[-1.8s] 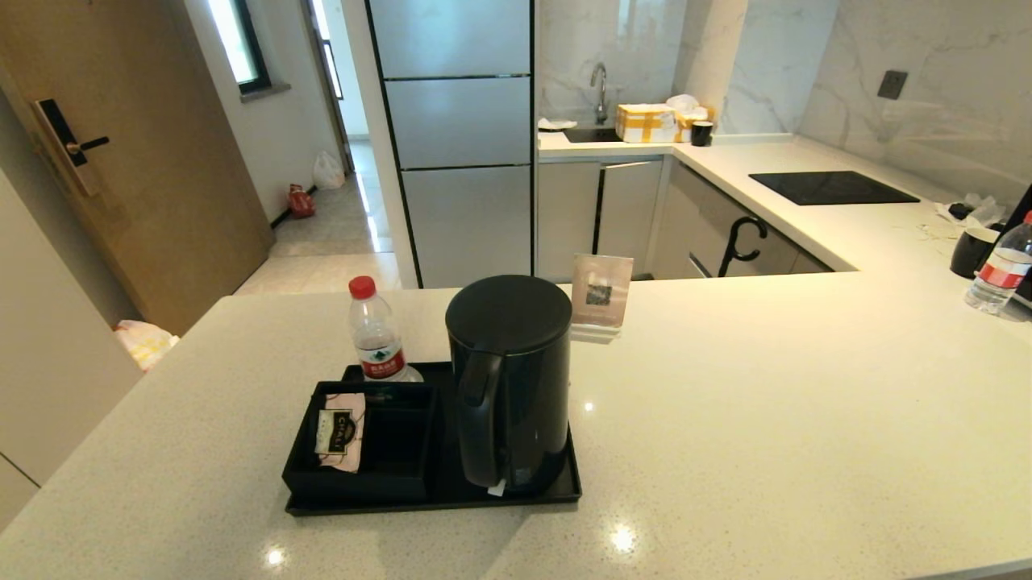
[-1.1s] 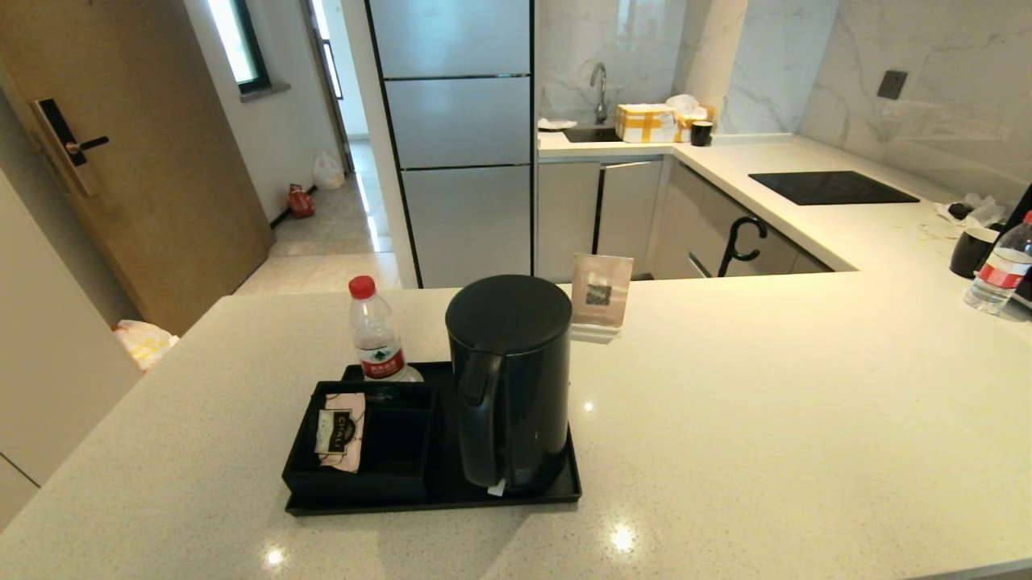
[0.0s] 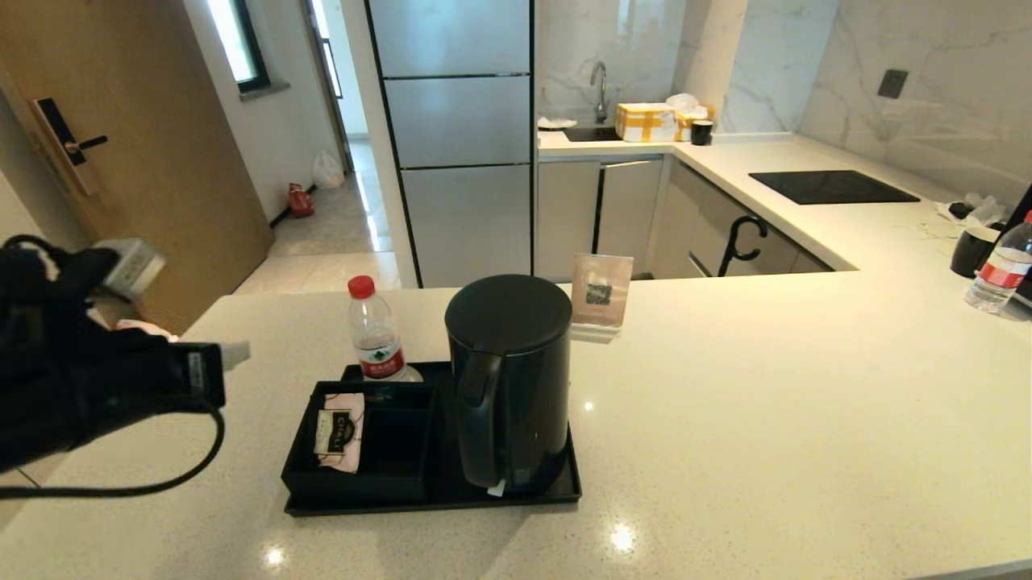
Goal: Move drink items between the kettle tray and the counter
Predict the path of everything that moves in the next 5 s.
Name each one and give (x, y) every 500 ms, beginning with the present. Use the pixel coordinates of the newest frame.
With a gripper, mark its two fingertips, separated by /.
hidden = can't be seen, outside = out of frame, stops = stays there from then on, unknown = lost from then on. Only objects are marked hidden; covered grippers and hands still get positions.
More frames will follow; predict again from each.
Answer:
clear water bottle with red cap: (377, 340) (377, 340) (378, 340) (379, 339) (383, 337) (352, 310) (265, 315) (174, 355) (174, 385) (173, 410) (171, 412)
robot's left gripper: (237, 352)/(240, 352) (297, 314)/(341, 318) (342, 326)/(396, 333) (340, 327)/(401, 334) (369, 322)/(403, 327) (357, 310)/(390, 313) (216, 272)/(262, 271) (134, 342)/(184, 333) (145, 418)/(199, 404) (132, 436)/(212, 413) (91, 443)/(192, 415)

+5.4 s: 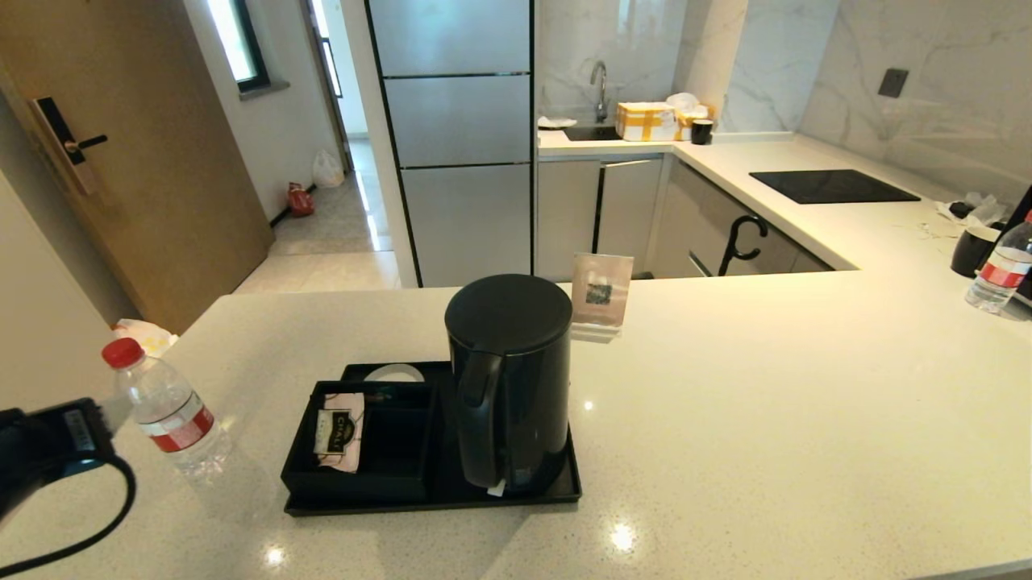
robot's left gripper: (28, 431)/(119, 406) outside outside outside outside outside outside stops
robot's right gripper: outside outside outside outside outside outside outside outside outside (975, 453)/(977, 452) outside

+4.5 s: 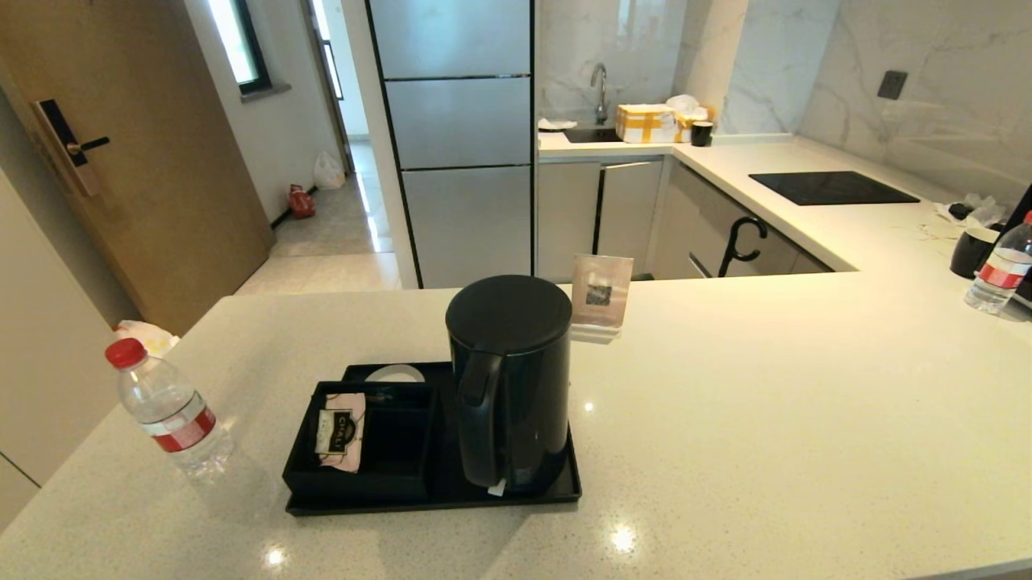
robot's right gripper: outside outside outside (750, 499)/(749, 497) (645, 481)/(646, 479) (542, 481)/(546, 471) (515, 507)/(541, 454) (489, 539)/(526, 460) (455, 554)/(502, 459) (417, 515)/(484, 427) (409, 508)/(481, 426)

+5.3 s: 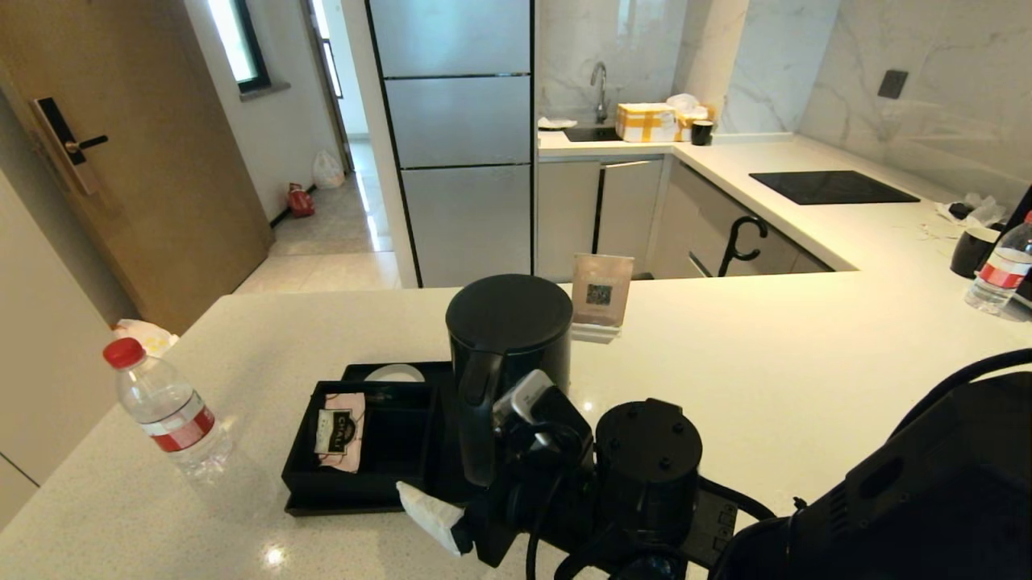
black electric kettle: (510, 383) (511, 380) (506, 375) (506, 375) (509, 375) (551, 358) (620, 312) (668, 289) (803, 304) (803, 326) (804, 329)
robot's right gripper: (398, 500)/(474, 422) (390, 479)/(468, 409) (384, 463)/(463, 398) (409, 443)/(450, 410) (423, 431)/(441, 416) (450, 372)/(469, 359) (501, 294)/(520, 284) (554, 257)/(573, 250) (707, 249)/(725, 248) (708, 277)/(725, 276) (706, 290)/(722, 289)

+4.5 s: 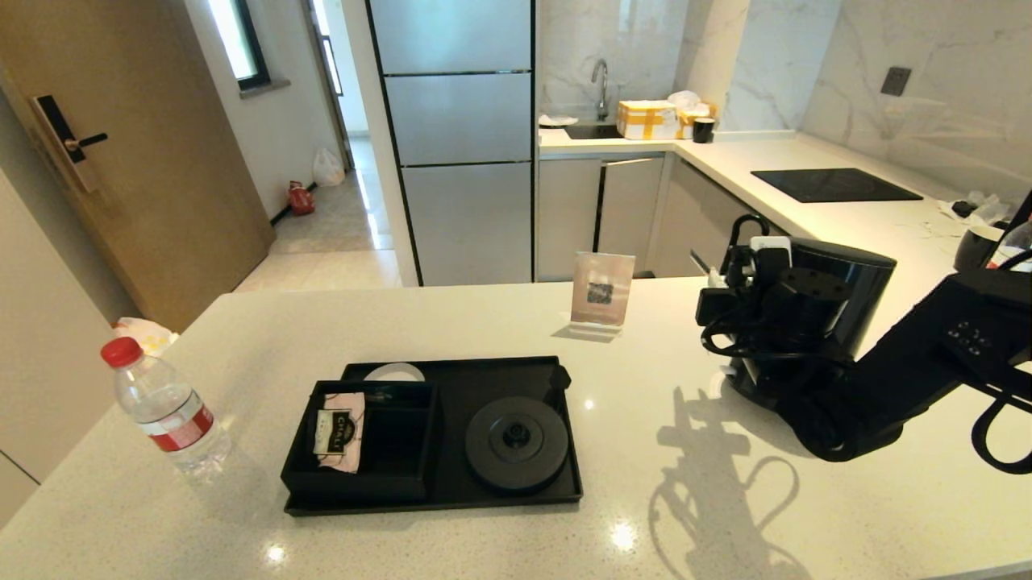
robot's right gripper: (709, 275)/(726, 275) (706, 289)/(722, 289) (706, 301)/(722, 300) (691, 302)/(738, 298) (684, 302)/(746, 297) (680, 319)/(749, 310) (686, 324)/(762, 316) (698, 337)/(780, 326) (764, 316)/(861, 305) (1030, 351)/outside outside

